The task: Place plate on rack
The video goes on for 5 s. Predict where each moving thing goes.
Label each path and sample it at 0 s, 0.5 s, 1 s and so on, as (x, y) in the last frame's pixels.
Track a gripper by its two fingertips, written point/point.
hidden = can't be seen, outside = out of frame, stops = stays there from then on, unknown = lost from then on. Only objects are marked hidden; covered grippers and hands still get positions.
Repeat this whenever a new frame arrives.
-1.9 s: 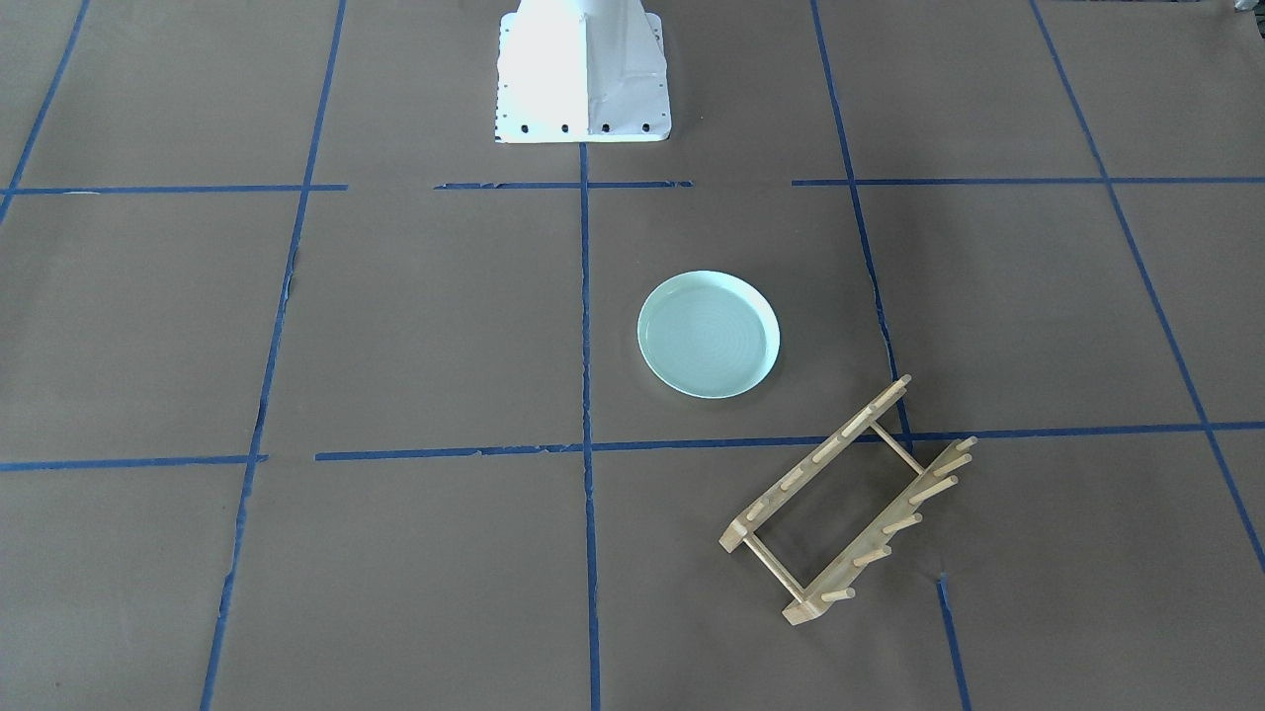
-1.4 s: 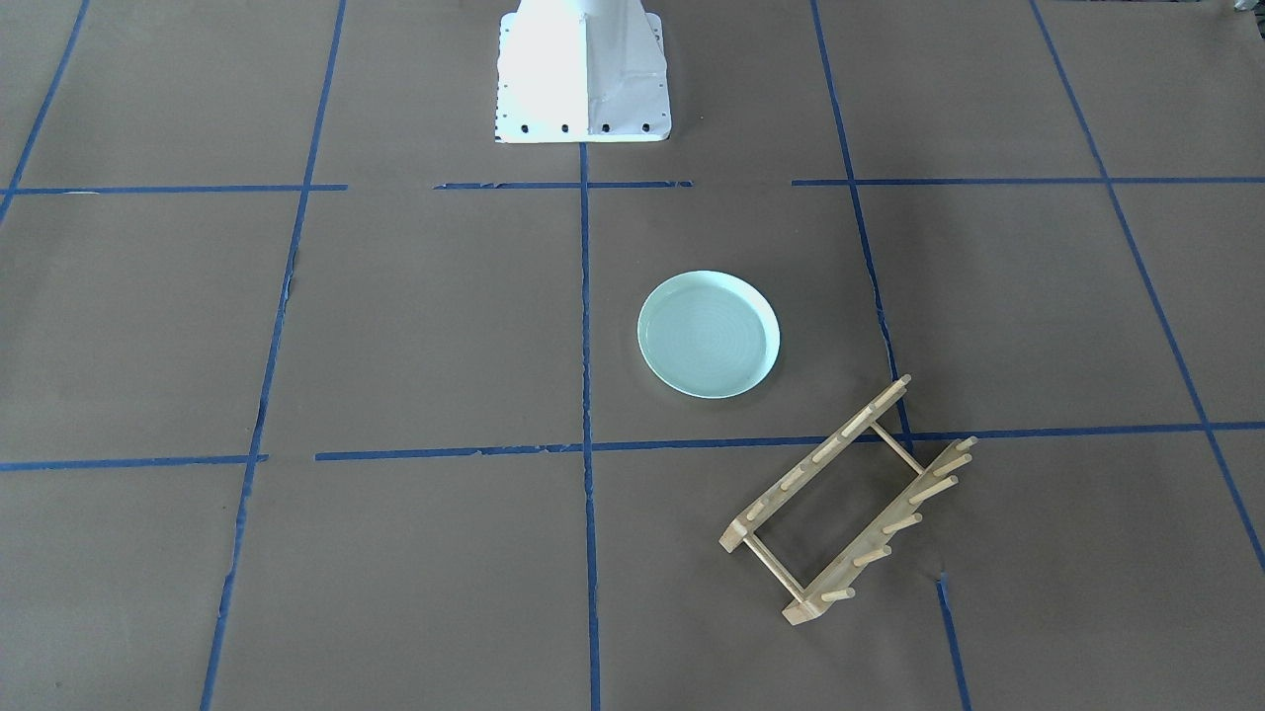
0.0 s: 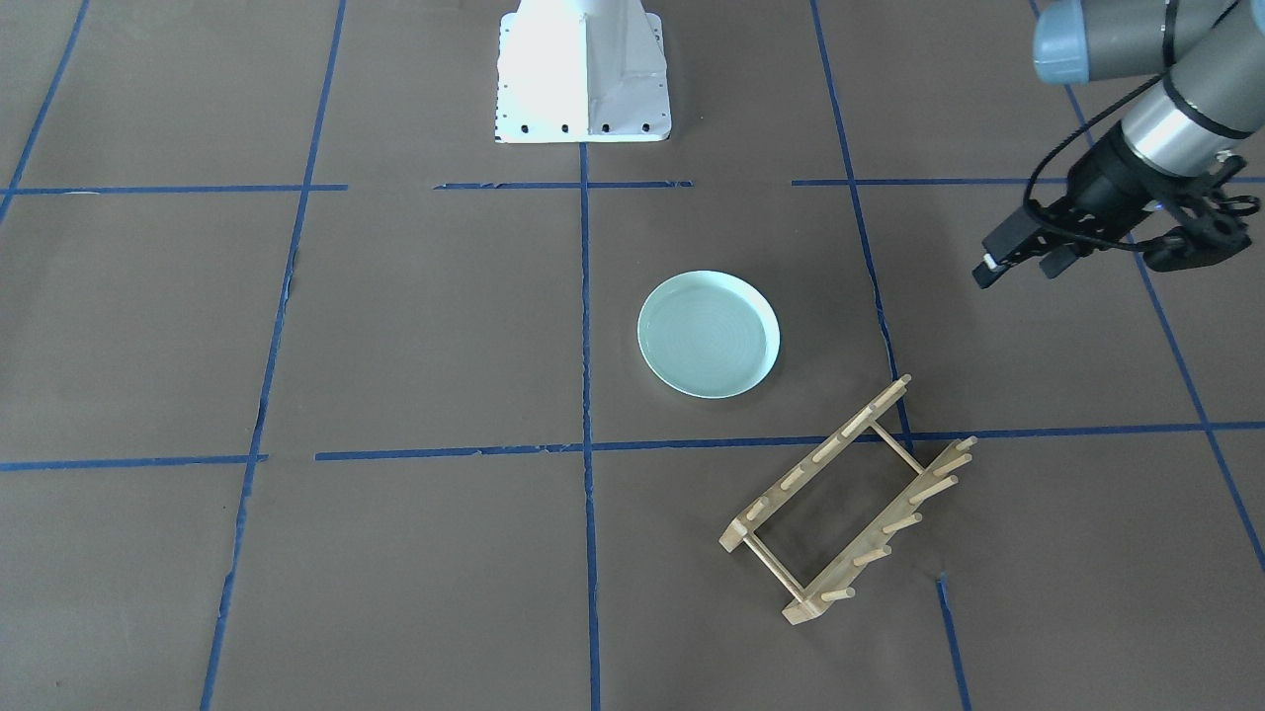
light mint-green plate: (708, 334) (708, 334) (708, 334) (708, 334) (708, 334) (709, 338) (712, 351) (719, 357) (761, 381) (850, 445) (867, 479)
robot's left gripper: (1044, 273)/(982, 281) (810, 275)/(743, 292) (706, 303)/(641, 324) (683, 332)/(626, 350) (676, 345)/(631, 357) (670, 351)/(636, 360) (653, 358)/(650, 359) (661, 358)/(658, 359) (727, 358)/(726, 358) (846, 411)/(845, 411) (906, 483)/(906, 482)

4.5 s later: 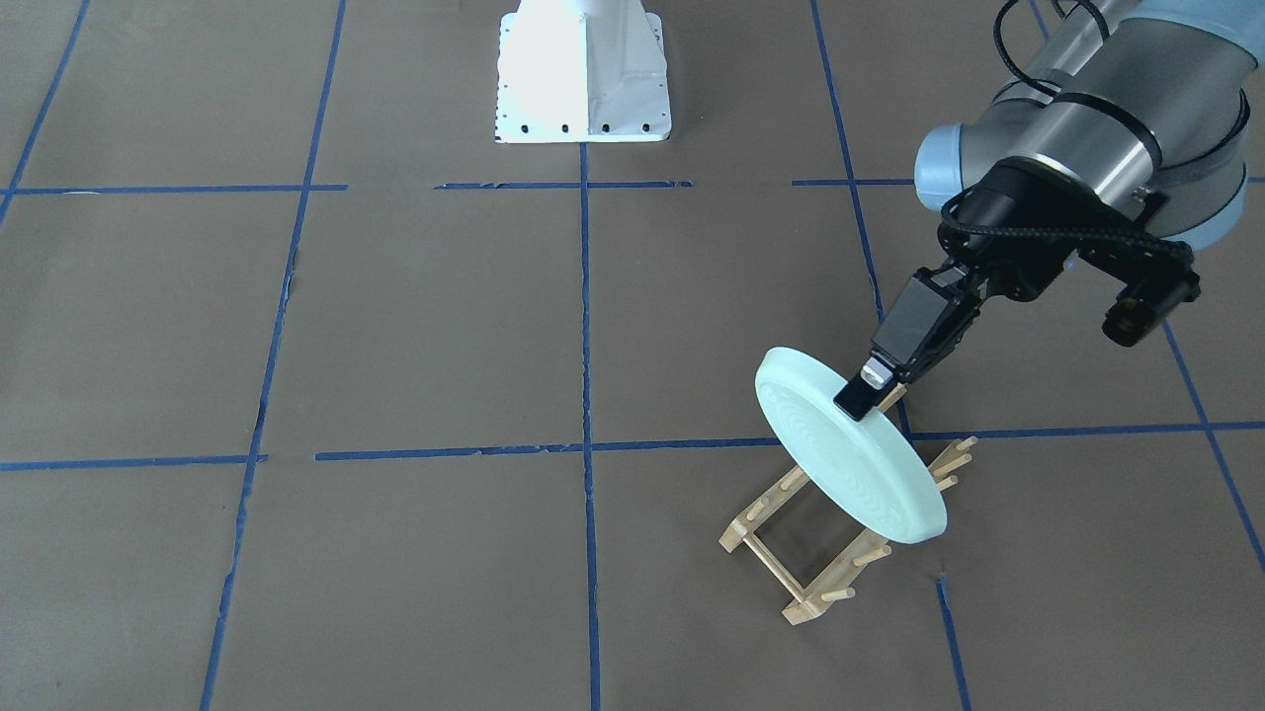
light mint-green plate: (850, 444) (867, 478) (884, 512) (881, 526) (863, 522) (844, 519) (830, 524) (822, 533) stops
robot's left gripper: (843, 409)/(843, 408) (905, 481)/(905, 480) (906, 498)/(906, 498) (871, 496)/(871, 496) (841, 491)/(841, 491) (828, 493)/(827, 493) (831, 499)/(830, 498) (841, 498)/(828, 492) (921, 473)/(888, 468) (1158, 389)/(1097, 381) outside

